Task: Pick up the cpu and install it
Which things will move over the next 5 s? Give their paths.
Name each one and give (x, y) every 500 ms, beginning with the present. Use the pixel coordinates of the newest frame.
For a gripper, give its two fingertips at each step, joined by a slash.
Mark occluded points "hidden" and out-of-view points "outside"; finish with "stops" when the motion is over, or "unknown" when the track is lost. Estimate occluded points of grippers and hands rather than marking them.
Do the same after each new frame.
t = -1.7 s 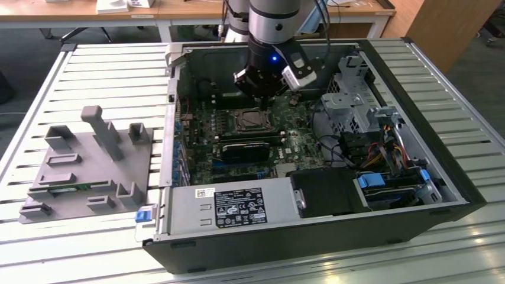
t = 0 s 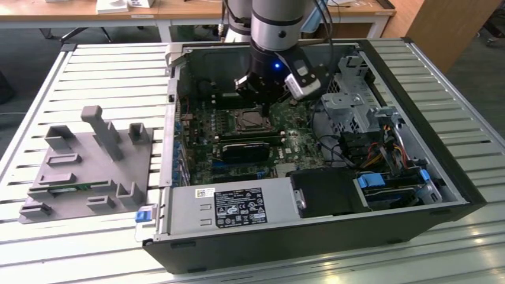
gripper: (264, 121)/(264, 121) (264, 121)/(264, 122) (264, 123)/(264, 123) (265, 125)/(265, 125) (265, 126)/(265, 126) (264, 125)/(264, 125) (262, 126)/(262, 126) (260, 127)/(259, 127) (257, 128)/(257, 128) (255, 129)/(254, 129) (250, 130)/(250, 130)

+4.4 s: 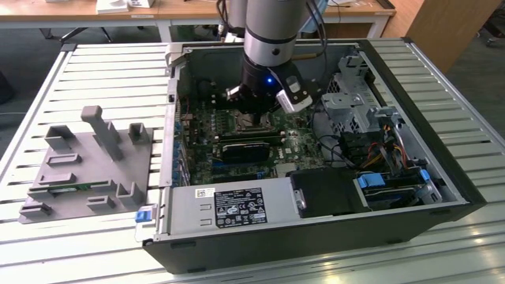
gripper: (256, 129)/(255, 129) (251, 130)/(251, 130) (248, 132)/(248, 132) (247, 135)/(247, 135) (247, 135)/(246, 135) (246, 136)/(246, 136) (244, 137)/(244, 137) (241, 136)/(240, 136) stops

